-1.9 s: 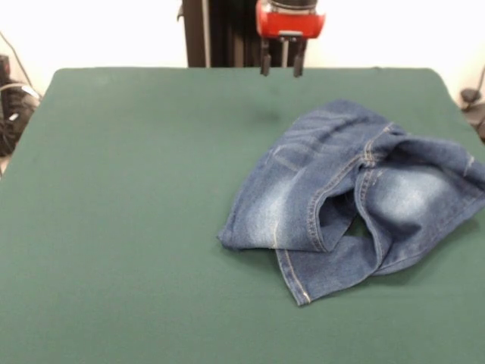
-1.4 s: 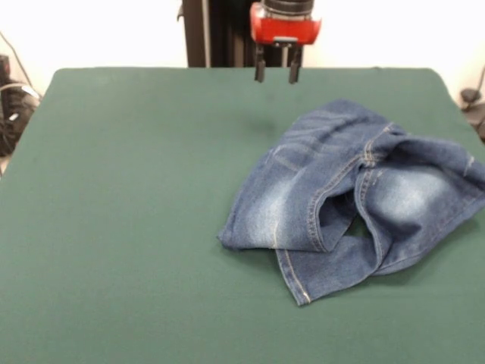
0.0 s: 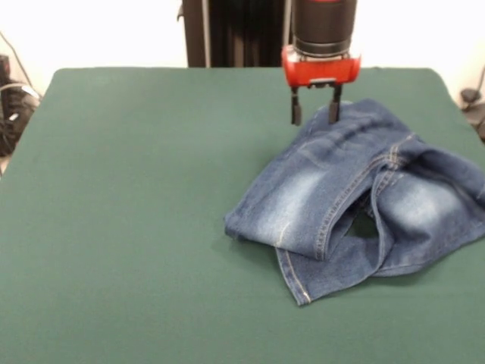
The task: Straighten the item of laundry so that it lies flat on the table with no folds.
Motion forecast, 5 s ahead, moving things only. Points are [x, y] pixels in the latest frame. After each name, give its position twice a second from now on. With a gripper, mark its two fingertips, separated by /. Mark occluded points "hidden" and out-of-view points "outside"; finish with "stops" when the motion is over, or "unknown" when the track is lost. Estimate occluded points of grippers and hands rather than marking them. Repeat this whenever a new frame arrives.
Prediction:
blue denim jeans: [361, 197] [362, 197] [362, 199] [361, 200] [363, 195] [364, 177] [353, 157] [329, 143] [309, 121] [296, 105] [301, 97]
gripper: [331, 122]/[304, 123] [337, 126]/[310, 128] [335, 145]/[310, 146] [323, 155]/[323, 155] [334, 136]/[334, 136] [350, 68]/[350, 68] [331, 25]/[331, 25] [295, 5]/[295, 5] outside outside outside

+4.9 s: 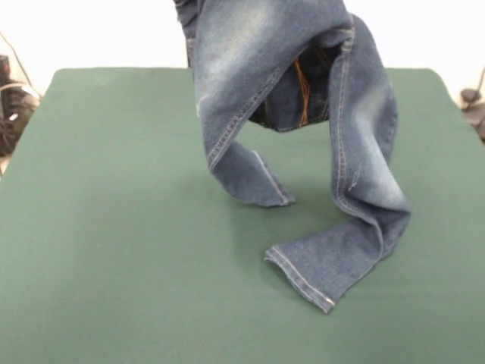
blue denim jeans: [299, 99] [307, 88] [299, 82] [302, 89] [304, 95] [299, 103] [299, 110] [276, 115] [253, 133] [254, 159] [255, 171]
gripper: outside outside outside outside outside outside outside outside outside [234, 15]/[234, 15] [248, 45]/[223, 43]

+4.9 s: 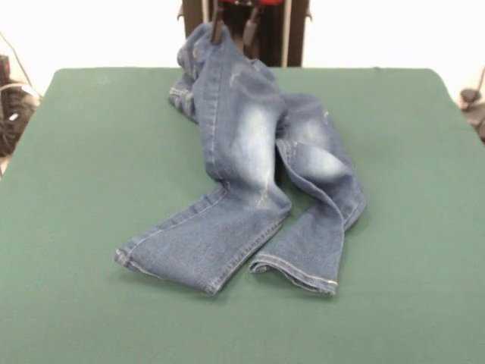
gripper: [241, 43]/[228, 43] [249, 46]/[225, 44] [253, 47]/[227, 44] [244, 58]/[212, 50] [243, 94]/[204, 85] [262, 151]/[219, 144] [285, 201]/[239, 199] [311, 210]/[268, 212] [322, 192]/[283, 195] [306, 200]/[265, 203] [235, 187]/[188, 187]

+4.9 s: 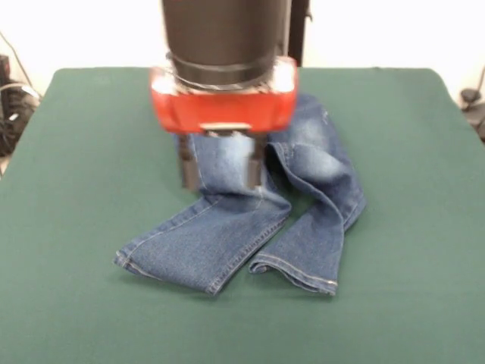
gripper: [245, 189]/[199, 189] [145, 195]/[93, 192] [136, 241]/[78, 237] [211, 236]/[161, 235] [225, 235]/[179, 235] [207, 256]/[166, 255] [197, 278]/[158, 277] [189, 290]/[151, 290] [198, 271]/[163, 271] [198, 258]/[162, 258] [191, 253]/[153, 252]

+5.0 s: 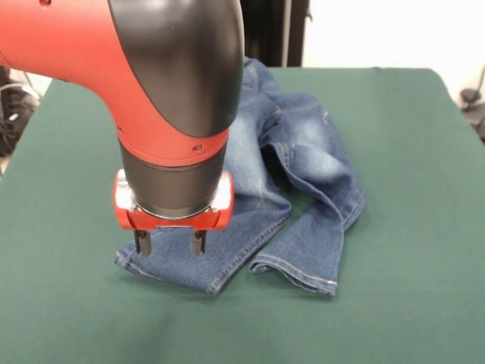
blue denim jeans: [249, 175] [249, 175] [249, 175] [249, 175] [249, 176] [249, 176] [249, 178] [243, 188] [235, 201] [232, 209] [230, 214]
gripper: [191, 253]/[153, 252] [191, 254]/[153, 253] [191, 257]/[154, 256] [195, 270]/[160, 270] [196, 273]/[163, 273] [180, 275]/[180, 275] [179, 279]/[179, 279] [171, 316]/[171, 316] [149, 358]/[149, 358] outside outside

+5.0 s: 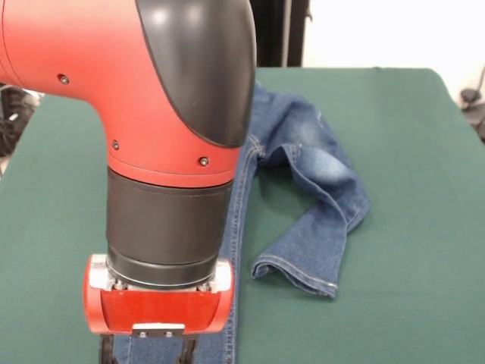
gripper: outside outside [202, 347]/[154, 349] [202, 314]/[155, 316] [210, 302]/[164, 304] [234, 271]/[191, 273] [265, 254]/[224, 254] [268, 263]/[227, 262] [275, 262]/[233, 261] [282, 257]/[241, 256] [293, 254]/[253, 253]

